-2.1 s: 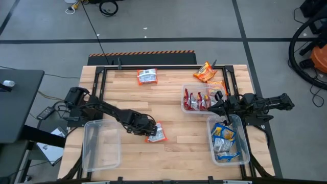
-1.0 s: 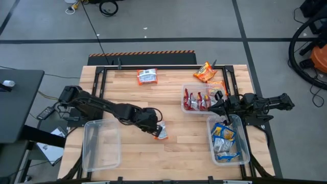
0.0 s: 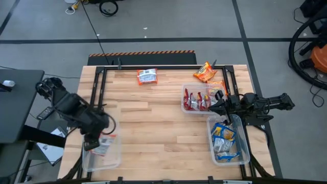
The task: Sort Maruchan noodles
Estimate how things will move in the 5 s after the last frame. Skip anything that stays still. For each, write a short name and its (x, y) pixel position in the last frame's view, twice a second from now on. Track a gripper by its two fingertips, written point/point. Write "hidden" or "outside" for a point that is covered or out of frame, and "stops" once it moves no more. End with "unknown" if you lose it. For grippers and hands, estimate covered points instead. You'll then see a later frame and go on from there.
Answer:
orange snack bag: (103, 144) hidden hidden hidden hidden hidden hidden (108, 127) stops
robot's left gripper: (96, 141)/(96, 141) (96, 132)/(96, 132) (104, 125)/(104, 125) (102, 123)/(102, 123) (104, 122)/(103, 124) (103, 123)/(103, 126) (123, 102)/(124, 105) (141, 71)/(144, 72) (139, 81)/(145, 81) stops

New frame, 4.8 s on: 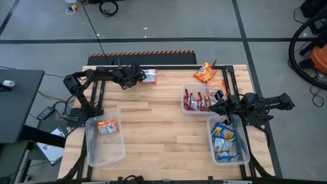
orange snack bag: (147, 77) (148, 77) (152, 79) (141, 92) (119, 111) (98, 129) (102, 131) (106, 133) stops
robot's left gripper: (137, 83)/(142, 80) (139, 82)/(142, 80) (145, 83)/(145, 83) (153, 87)/(153, 87) (121, 114)/(121, 114) (95, 126)/(95, 126) (105, 130)/(105, 130) (102, 130)/(102, 131) (100, 130)/(100, 130) (99, 129)/(100, 133) (107, 130)/(108, 134)

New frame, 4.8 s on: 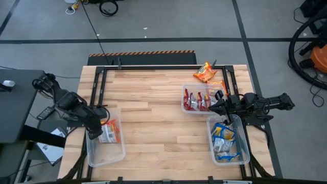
robot's left gripper: (101, 129)/(102, 133) (114, 137)/(115, 142) (133, 127)/(133, 131) (147, 105)/(148, 111) (152, 91)/(154, 96) (143, 79)/(144, 83) (140, 77)/(142, 80) (139, 78)/(140, 82) (129, 84)/(130, 90) (126, 110)/(123, 117) (118, 110)/(117, 111)

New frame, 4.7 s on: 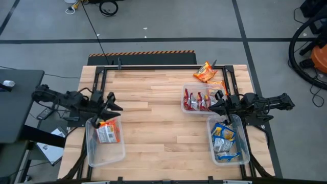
robot's left gripper: (123, 110)/(120, 115) (123, 109)/(123, 109) stops
robot's right gripper: (209, 108)/(208, 107) (209, 108)/(208, 107) (209, 108)/(208, 107) (209, 108)/(208, 107) (209, 108)/(208, 107) (209, 108)/(208, 107) (209, 108)/(208, 107) (209, 108)/(208, 107) (213, 81)/(213, 80) (201, 69)/(202, 69) (198, 72)/(200, 72)

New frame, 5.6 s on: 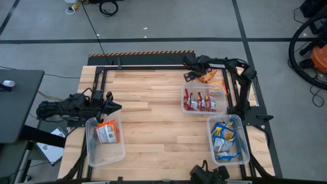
orange snack bag: (206, 74) (206, 73) (198, 71) (174, 66) (159, 70) (156, 70) (152, 69) (151, 70) stops
robot's left gripper: (122, 107)/(121, 108) (122, 107)/(121, 108) (122, 107)/(121, 108) (117, 97)/(117, 99) (136, 95)/(136, 97) (131, 73)/(135, 79) (142, 67)/(150, 76) (149, 69)/(155, 74) (150, 74)/(156, 79) (146, 79)/(151, 83) (146, 73)/(153, 78)
robot's right gripper: (194, 77)/(200, 75) (197, 78)/(200, 77) (193, 69)/(193, 69) (175, 64)/(175, 64) (160, 65)/(160, 65) (149, 66)/(149, 66) (150, 62)/(150, 62) (151, 62)/(151, 62) (148, 67)/(148, 67) (149, 69)/(149, 69) (150, 67)/(150, 66)

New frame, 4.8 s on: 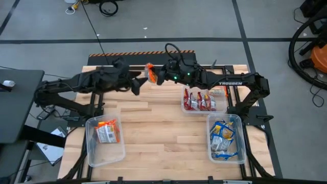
orange snack bag: (151, 73) (150, 71) (150, 72) (132, 95) (114, 118) (96, 141) (100, 142) (105, 143) (110, 144) stops
robot's left gripper: (141, 73)/(148, 78) (147, 76)/(155, 80) (148, 77)/(150, 78) (141, 93)/(141, 93) (107, 132)/(107, 133) (95, 143)/(95, 143) (101, 144)/(101, 145) (107, 137)/(107, 137) (106, 136)/(106, 138) (113, 131)/(113, 135) (141, 106)/(141, 110)
robot's right gripper: (150, 67)/(150, 67) (149, 70)/(149, 70) (149, 73)/(149, 72) (154, 72)/(157, 68) (165, 97)/(167, 90) (159, 106)/(162, 99) (153, 105)/(156, 98) (152, 101)/(155, 95) (152, 98)/(155, 92) (166, 79)/(171, 75) (204, 68)/(212, 67)

